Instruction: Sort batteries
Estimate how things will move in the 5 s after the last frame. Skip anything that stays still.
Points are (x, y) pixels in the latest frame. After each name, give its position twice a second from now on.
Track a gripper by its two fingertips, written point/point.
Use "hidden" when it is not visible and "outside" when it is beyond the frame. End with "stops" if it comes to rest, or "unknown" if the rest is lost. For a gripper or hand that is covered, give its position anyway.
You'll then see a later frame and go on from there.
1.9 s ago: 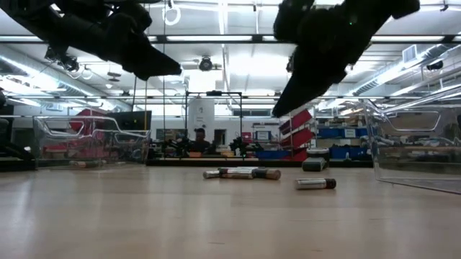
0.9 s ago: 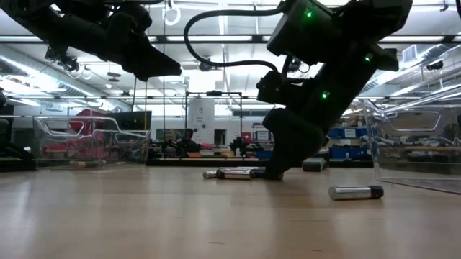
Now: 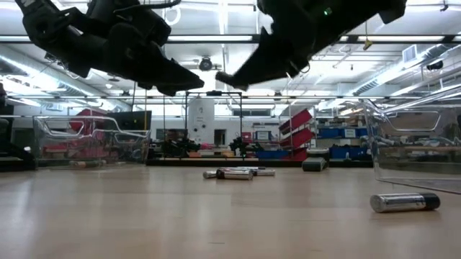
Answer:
black and copper AA battery: (231, 81) (217, 64) (216, 63) (215, 62) (215, 60) (215, 61) (212, 53) (183, 51) (146, 75) (130, 99) (123, 114)
silver AAA battery: (405, 202) (392, 200) (374, 196) (378, 197) (390, 199) (383, 198) (373, 196) (369, 195) stops
robot's left gripper: (204, 83)/(199, 79) (210, 63)/(204, 58) (212, 63)/(207, 57) (213, 57)/(208, 51) (213, 55)/(209, 48) (212, 54)/(210, 51) (211, 51)/(210, 49) (183, 46)/(184, 45) (142, 68)/(143, 68) (120, 114)/(122, 114) (119, 121)/(120, 121)
robot's right gripper: (233, 83)/(234, 84) (217, 66)/(218, 66) (217, 65)/(218, 66) (216, 63)/(217, 64) (215, 62)/(216, 62) (215, 62)/(216, 62) (215, 60)/(217, 61) (232, 55)/(235, 56) (232, 58)/(234, 59) stops

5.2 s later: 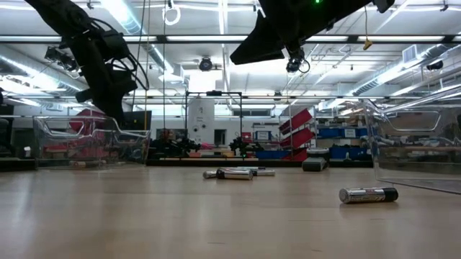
black and copper AA battery: (121, 119) (121, 119) (121, 119) (122, 135) (123, 150) (123, 158) (124, 163) (127, 163) stops
robot's left gripper: (118, 121)/(120, 121) (118, 121)/(120, 121) (118, 121)/(120, 121) (119, 128)/(123, 128) (129, 107)/(133, 106) (156, 62)/(157, 58) (155, 55)/(157, 52) (153, 61)/(154, 58) stops
robot's right gripper: (233, 60)/(235, 61) (233, 60)/(235, 61) (233, 60)/(235, 61) (233, 60)/(235, 61) (232, 62)/(235, 63) (228, 74)/(231, 76) (216, 94)/(220, 95) (219, 145)/(223, 146) (225, 149)/(233, 149) (225, 154)/(235, 155) (225, 160)/(234, 160)

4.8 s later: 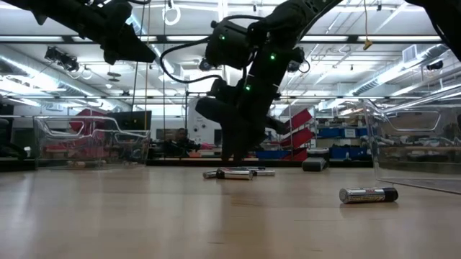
robot's left gripper: (153, 60)/(155, 57) (153, 60)/(155, 57) (153, 60)/(155, 57) (153, 61)/(154, 58) (154, 65)/(156, 62) (158, 72)/(160, 70) stops
robot's right gripper: (225, 159)/(234, 159) (225, 161)/(234, 161) (227, 170)/(236, 170) (225, 161)/(233, 161) (238, 152)/(248, 153) (234, 151)/(244, 152) (236, 158)/(246, 159) (236, 158)/(246, 159) (237, 165)/(247, 165) stops

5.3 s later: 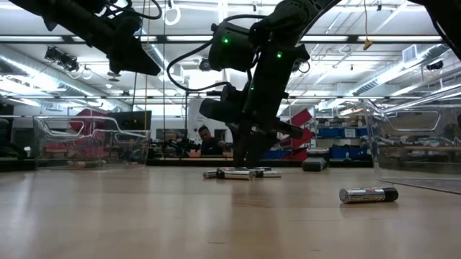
thin black battery: (232, 171) (232, 171) (232, 171) (232, 171) (231, 172) (230, 172) (229, 172) (226, 172) (213, 173) (194, 175) (174, 177)
silver AA battery: (234, 174) (234, 174) (234, 174) (234, 174) (234, 174) (234, 174) (234, 174) (233, 175) (221, 177) (200, 181) (173, 187)
silver AAA battery: hidden hidden hidden hidden hidden hidden hidden hidden (220, 179) (210, 182) (193, 186)
silver AAA battery: (269, 174) (269, 174) (269, 174) (269, 174) (269, 174) (269, 174) (269, 174) (269, 174) (275, 174) (279, 174) (279, 174)
silver AA battery: (241, 172) (241, 172) (241, 172) (241, 172) (241, 172) (241, 172) (241, 172) (243, 172) (255, 173) (263, 173) (263, 173)
robot's left gripper: (157, 73)/(159, 71) (157, 73)/(159, 71) (157, 73)/(159, 71) (157, 73)/(159, 71) (158, 73)/(160, 70) (158, 73)/(159, 70) (158, 73)/(159, 70) (158, 72)/(159, 70) (159, 74)/(160, 71) (161, 89)/(161, 87) (144, 118)/(136, 114)
robot's right gripper: (237, 166)/(245, 167) (230, 168)/(238, 169) (229, 169)/(236, 170) (237, 175)/(238, 175) (212, 145)/(212, 145) (205, 136)/(206, 135) (207, 163)/(212, 161) (211, 173)/(215, 172) (211, 170)/(211, 170) (199, 143)/(200, 143) (188, 133)/(190, 133)

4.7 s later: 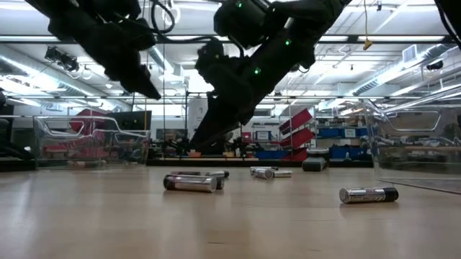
thin black battery: (186, 176) (166, 178) (159, 179) (151, 180) (143, 181) (145, 134) (147, 87) (172, 45) (178, 42) (168, 64) (116, 79)
silver AA battery: (190, 183) (161, 189) (119, 198) (77, 207) (35, 216) (33, 216) (31, 217) (40, 215) (44, 214) (42, 214) (48, 213)
silver AAA battery: (203, 183) (187, 187) (183, 188) (179, 189) (175, 190) (178, 189) stops
robot's left gripper: (159, 98)/(156, 95) (142, 117)/(132, 113) (136, 152)/(117, 152) (144, 185)/(116, 191) (135, 199)/(126, 201) (131, 185)/(130, 185) (142, 95)/(141, 94) (174, 52)/(173, 51) (180, 35)/(180, 35) (167, 65)/(167, 65) (109, 73)/(109, 73)
robot's right gripper: (193, 141)/(194, 142) (188, 132)/(192, 131) (187, 131)/(192, 131) (184, 127)/(189, 128) (183, 126)/(189, 127) (184, 127)/(189, 128) (188, 132)/(193, 133) (205, 148)/(209, 146) (212, 112)/(214, 112) (230, 78)/(232, 78) (232, 81)/(234, 81)

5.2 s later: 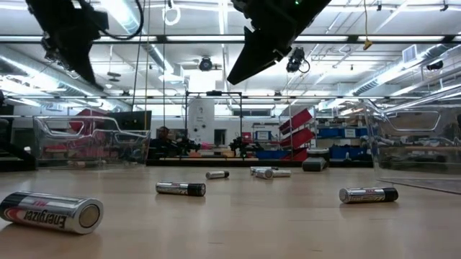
thin black battery: (96, 85) (79, 101) (72, 108) (73, 108) (75, 126) (77, 163) stops
robot's left gripper: (91, 82)/(91, 82) (69, 102)/(69, 102) (66, 104)/(67, 104) (66, 104)/(67, 104) (72, 102)/(73, 103) (84, 100)/(87, 101) (145, 72)/(145, 71) (161, 70)/(161, 69) (162, 71)/(161, 70) (162, 71)/(161, 70) (166, 64)/(166, 63)
robot's right gripper: (231, 81)/(233, 81) (229, 79)/(232, 80) (228, 78)/(231, 79) (228, 78)/(231, 79) (228, 78)/(231, 79) (228, 78)/(231, 79) (244, 93)/(247, 93) (254, 112)/(261, 114) (263, 124)/(264, 123) (263, 145)/(265, 143) (260, 156)/(262, 152)

